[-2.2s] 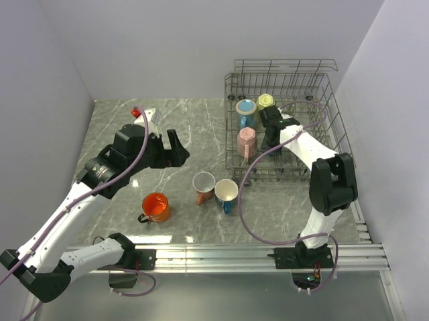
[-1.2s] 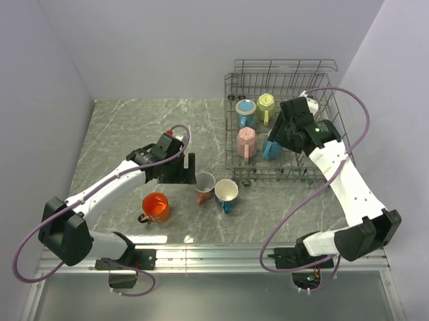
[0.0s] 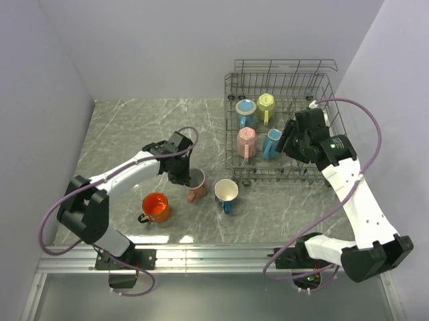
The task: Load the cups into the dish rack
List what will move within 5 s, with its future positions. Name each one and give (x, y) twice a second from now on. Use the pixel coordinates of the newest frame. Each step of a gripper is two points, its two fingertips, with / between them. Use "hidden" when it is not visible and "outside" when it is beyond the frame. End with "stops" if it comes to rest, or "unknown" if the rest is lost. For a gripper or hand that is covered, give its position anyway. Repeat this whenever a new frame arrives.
salmon floral mug: (196, 184) (201, 138) (207, 124) (206, 111) (217, 103) (272, 80) (299, 100) (300, 106) (300, 106) (300, 101) (293, 110)
robot's left gripper: (187, 183)/(189, 183) (192, 139)/(194, 138) (206, 121)/(207, 120) (206, 117)/(206, 116) (203, 124)/(206, 117) (186, 140)/(196, 132) (176, 145)/(189, 138) (167, 147)/(181, 139) stops
robot's right gripper: (278, 147)/(293, 154) (237, 131)/(249, 139) (216, 131)/(224, 137) (202, 124)/(204, 127) (208, 124)/(209, 125) (269, 90)/(271, 91) (297, 109)/(299, 110) (298, 115)/(300, 116) (296, 114)/(298, 115) (298, 108)/(300, 109) (292, 119)/(295, 120)

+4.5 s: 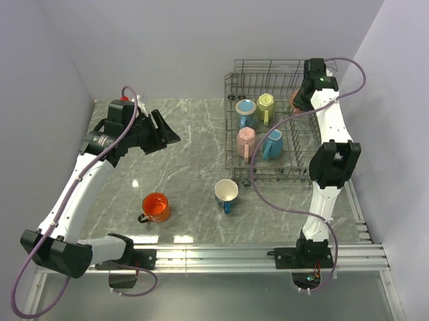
salmon floral mug: (300, 100) (293, 110) (291, 114) (289, 118) stops
dark blue mug with white interior: (226, 195) (226, 195) (226, 195) (226, 195) (226, 195) (226, 195) (225, 194) (219, 192) (213, 186) (207, 155) (206, 121)
robot's left gripper: (167, 145)/(179, 138) (167, 145)/(179, 139) (166, 147)/(179, 140) (164, 152)/(177, 145) (167, 167)/(183, 160) (191, 183)/(211, 180) (199, 190)/(217, 189) (209, 190)/(211, 190) (201, 187)/(202, 187) (192, 148)/(193, 148) (194, 119)/(195, 119)
robot's right gripper: (298, 108)/(300, 109) (292, 119)/(295, 120) (288, 123)/(292, 125) (282, 122)/(294, 128) (301, 108)/(316, 117) (306, 128)/(321, 137) (309, 140)/(325, 149) (306, 137)/(321, 146) (298, 135)/(313, 144) (245, 128)/(250, 137) (222, 120)/(222, 130)

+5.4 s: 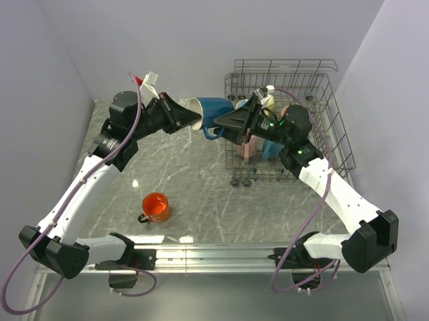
dark blue mug with white interior: (210, 115) (213, 109) (226, 109) (299, 109) (306, 131) (299, 140) (294, 145) stops
orange mug with black handle: (156, 207) (156, 207) (156, 207) (156, 207) (156, 207) (156, 207) (156, 207) (156, 207) (156, 207) (156, 207) (155, 199)
robot's left gripper: (200, 115)/(200, 115) (203, 112)/(204, 112) (203, 117)/(205, 115) (178, 135)/(190, 130) (173, 147)/(184, 143) (170, 152)/(181, 147) (164, 164)/(175, 159) (160, 171)/(172, 167) (157, 195)/(169, 190) (160, 200)/(171, 196) (166, 195)/(167, 195)
robot's right gripper: (214, 120)/(214, 130) (208, 121)/(207, 125) (217, 122)/(217, 124) (290, 115)/(291, 117) (303, 145)/(305, 146) (295, 151)/(297, 153) (286, 153)/(297, 158) (289, 151)/(302, 156) (298, 141)/(311, 148) (299, 146)/(313, 154) (299, 146)/(313, 154)

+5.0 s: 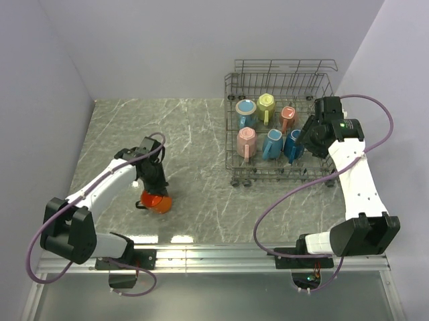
orange mug with black handle: (155, 199) (184, 125) (197, 113) (190, 96) (188, 91) (185, 92) (183, 92) (182, 91) (186, 94) (248, 68) (301, 60)
robot's left gripper: (166, 195)/(167, 195) (186, 123)/(186, 122) (188, 105)/(188, 105) (178, 86)/(177, 86) (175, 82)/(175, 82) (171, 81)/(170, 81) (170, 85)/(170, 85) (169, 85)/(169, 85) (172, 92)/(170, 89) (181, 122)/(179, 105) (170, 140)/(175, 128)
robot's right gripper: (299, 146)/(313, 154) (275, 126)/(286, 133) (236, 129)/(245, 127) (215, 120)/(224, 114) (194, 107)/(200, 100) (185, 108)/(193, 104) (195, 102)/(205, 100) (186, 101)/(191, 103) (189, 109)/(189, 109) (254, 65)/(254, 65) (324, 79)/(324, 80)

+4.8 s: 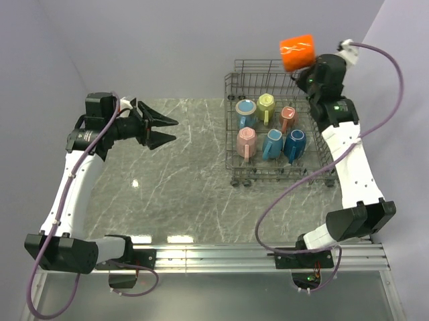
dark blue mug with white interior: (294, 144) (294, 144) (294, 144) (294, 144) (294, 144) (293, 146) (291, 148) (289, 152) stops
orange mug with black handle: (297, 54) (308, 72) (320, 90) hidden (324, 115) (324, 117) (325, 118) (317, 129) (313, 130) hidden hidden
robot's left gripper: (175, 136)/(177, 122) (165, 157)/(170, 147) (160, 169)/(166, 160) (158, 173)/(164, 164) (158, 177)/(163, 168) (159, 181)/(163, 172) (160, 178)/(164, 170) (162, 175)/(166, 168) (163, 175)/(167, 167) (163, 160)/(168, 153) (193, 127)/(208, 113)
robot's right gripper: (303, 72)/(303, 73) (331, 93)/(331, 93) (337, 108)/(337, 108) (333, 121)/(334, 121) (333, 121)/(333, 121) (330, 128)/(335, 130) (329, 130)/(342, 134) (339, 122)/(353, 127) (336, 127)/(350, 132) (293, 116)/(309, 121) (296, 148)/(313, 154)

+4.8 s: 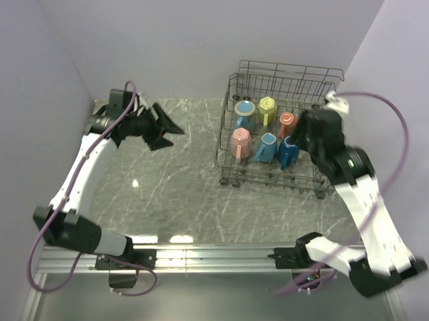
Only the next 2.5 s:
robot's left gripper: (173, 144)/(184, 132) (203, 125)/(219, 114) (174, 130)/(194, 127) (184, 125)/(204, 127) (200, 116)/(217, 119) (207, 117)/(224, 122)
robot's right gripper: (294, 131)/(311, 137) (287, 156)/(304, 161) (281, 163)/(298, 168) (284, 160)/(304, 166) (288, 168)/(310, 175) (287, 168)/(310, 175)

